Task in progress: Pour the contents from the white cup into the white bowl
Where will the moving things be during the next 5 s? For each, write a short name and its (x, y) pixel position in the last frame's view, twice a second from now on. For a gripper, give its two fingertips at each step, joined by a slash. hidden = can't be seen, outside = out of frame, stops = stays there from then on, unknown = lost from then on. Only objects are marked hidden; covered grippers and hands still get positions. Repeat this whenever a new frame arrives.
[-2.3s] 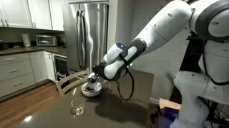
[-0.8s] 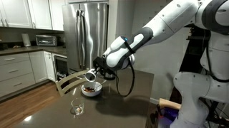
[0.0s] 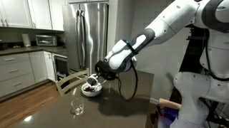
white cup: (93, 80) (93, 80) (92, 79) (92, 75) (91, 71) (91, 69) (92, 73) (93, 77) (92, 78) (90, 75) (90, 72)
gripper: (97, 78)/(96, 77) (97, 78)/(96, 77) (97, 77)/(96, 76) (97, 74)/(95, 73) (96, 69)/(94, 68) (96, 67)/(94, 66) (96, 71)/(95, 70) (98, 76)/(96, 75) (96, 76)/(95, 75) (95, 73)/(93, 72) (95, 70)/(93, 69)

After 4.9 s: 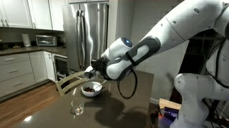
white cup: (89, 73) (90, 70) (90, 69) (91, 73) (92, 76) (91, 76) (89, 77) (86, 81) (86, 79) (88, 78) (89, 77)
gripper: (95, 71)/(93, 70) (95, 68)/(93, 67) (95, 67)/(94, 66) (96, 71)/(95, 70) (96, 75)/(95, 75) (96, 75)/(94, 74) (95, 74)/(93, 73) (93, 79)/(91, 77) (92, 76)/(91, 74) (96, 74)/(95, 73) (96, 76)/(95, 74)

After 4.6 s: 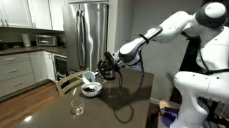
white cup: (89, 78) (89, 77) (88, 76) (88, 75) (89, 77) (90, 79) (90, 84) (91, 88) (91, 93) (92, 98) (93, 105)
gripper: (96, 75)/(95, 73) (96, 76)/(95, 74) (96, 75)/(95, 73) (95, 73)/(95, 72) (97, 75)/(96, 73) (97, 77)/(96, 75) (97, 82)/(96, 80) (98, 86)/(97, 84) (99, 89)/(98, 87) (100, 94)/(99, 92) (101, 100)/(99, 99)

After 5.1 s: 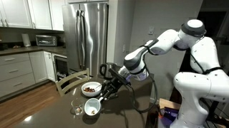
white cup: (93, 107) (93, 109) (93, 110) (94, 114) (92, 117) (91, 119) (91, 119) (90, 119) stops
gripper: (101, 102)/(99, 100) (100, 102)/(99, 101) (101, 104)/(100, 103) (102, 108)/(100, 106) (101, 112)/(99, 110) (100, 113)/(98, 111) (99, 113)/(98, 111) (99, 113)/(97, 111) (99, 113)/(97, 111) (100, 114)/(96, 111) (102, 114)/(95, 108)

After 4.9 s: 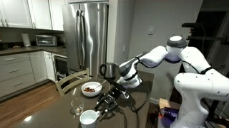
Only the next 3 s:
gripper: (101, 114)/(96, 109) (102, 113)/(95, 106) (103, 110)/(96, 103) (104, 106)/(98, 99) (106, 100)/(99, 94) (107, 95)/(100, 89) (108, 93)/(99, 86)

